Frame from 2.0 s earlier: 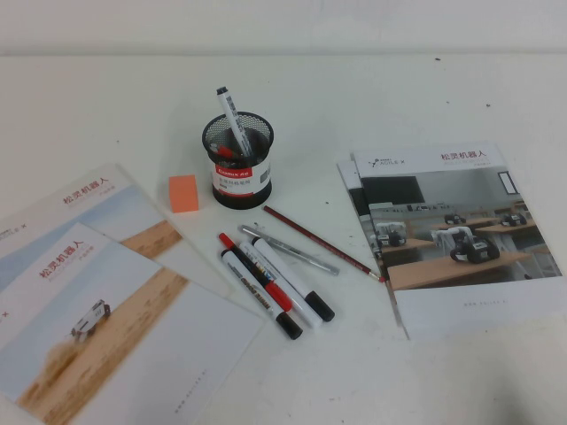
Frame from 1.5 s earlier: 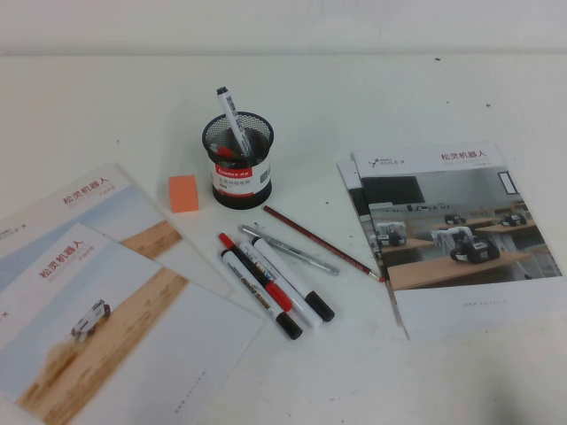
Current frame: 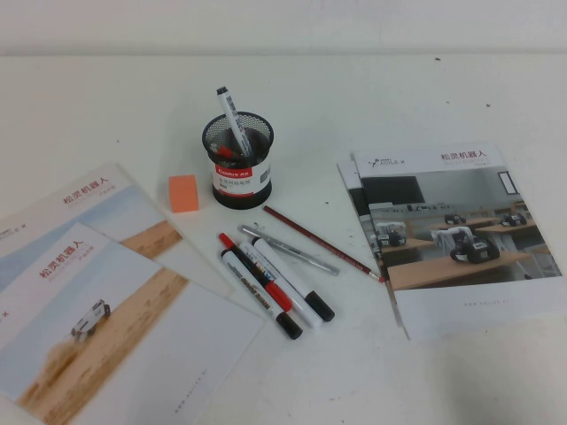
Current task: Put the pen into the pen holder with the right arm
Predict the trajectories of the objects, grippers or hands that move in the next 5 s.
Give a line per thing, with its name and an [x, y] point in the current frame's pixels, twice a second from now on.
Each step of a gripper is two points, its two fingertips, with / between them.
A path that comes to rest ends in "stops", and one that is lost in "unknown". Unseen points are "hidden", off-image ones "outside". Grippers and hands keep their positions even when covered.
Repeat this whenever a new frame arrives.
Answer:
white marker with black cap and bold lettering: [261, 294] [261, 294] [261, 294] [261, 294] [261, 294] [261, 294] [261, 294] [260, 295] [259, 293] [221, 217] [253, 128]
white marker with black cap: [293, 279] [293, 279] [293, 279] [293, 279] [293, 279] [293, 279] [294, 279] [296, 277] [305, 270] stops
white paint pen with translucent cap: [281, 284] [281, 284] [281, 284] [281, 284] [281, 284] [281, 284] [281, 284] [284, 282] [292, 275] stops
robot's right gripper: outside outside outside [520, 284]/[520, 284] [418, 243]/[418, 243] [297, 236]/[299, 233] [251, 293]/[265, 278] [259, 308]/[272, 293] [263, 305]/[272, 295] [223, 230]/[233, 224] [257, 153]/[267, 147]

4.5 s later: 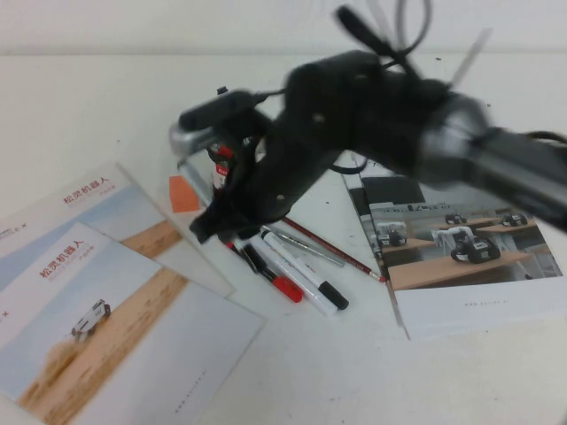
white marker with black cap and bold lettering: [221, 217] [253, 128] [256, 56] [253, 81] [249, 106] [245, 131] stops
robot's right gripper: [223, 230]/[233, 224] [257, 153]/[267, 147] [248, 77]/[257, 73] [244, 102]/[252, 98] [245, 115]/[270, 103] [284, 48]/[285, 48] [459, 156]/[459, 156] [513, 199]/[513, 198] outside outside outside

